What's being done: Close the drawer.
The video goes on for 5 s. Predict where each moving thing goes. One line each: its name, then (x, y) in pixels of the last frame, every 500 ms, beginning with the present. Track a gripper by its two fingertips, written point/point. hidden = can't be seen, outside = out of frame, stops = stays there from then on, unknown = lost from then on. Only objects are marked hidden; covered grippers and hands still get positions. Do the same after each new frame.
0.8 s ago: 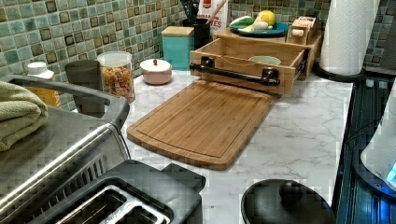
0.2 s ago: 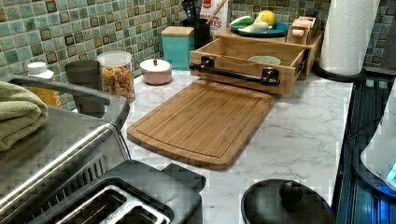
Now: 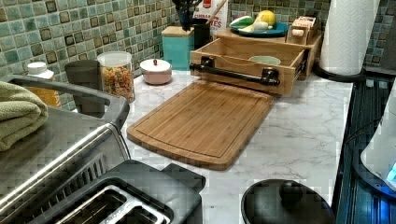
wooden drawer with black handle: (249, 64) (249, 64) (249, 64) (249, 64) (249, 64) (249, 64) (251, 62) (255, 58) (262, 53) (265, 50) (266, 49)
black robot gripper: (185, 30)/(189, 31) (195, 49)/(199, 49) (199, 64)/(203, 65) (194, 76)/(198, 77) (207, 85)/(211, 86) (217, 90)/(222, 90) (225, 87)/(229, 87) (229, 81)/(234, 81) (238, 70)/(242, 70) (242, 65)/(246, 65) (243, 64)/(248, 64)

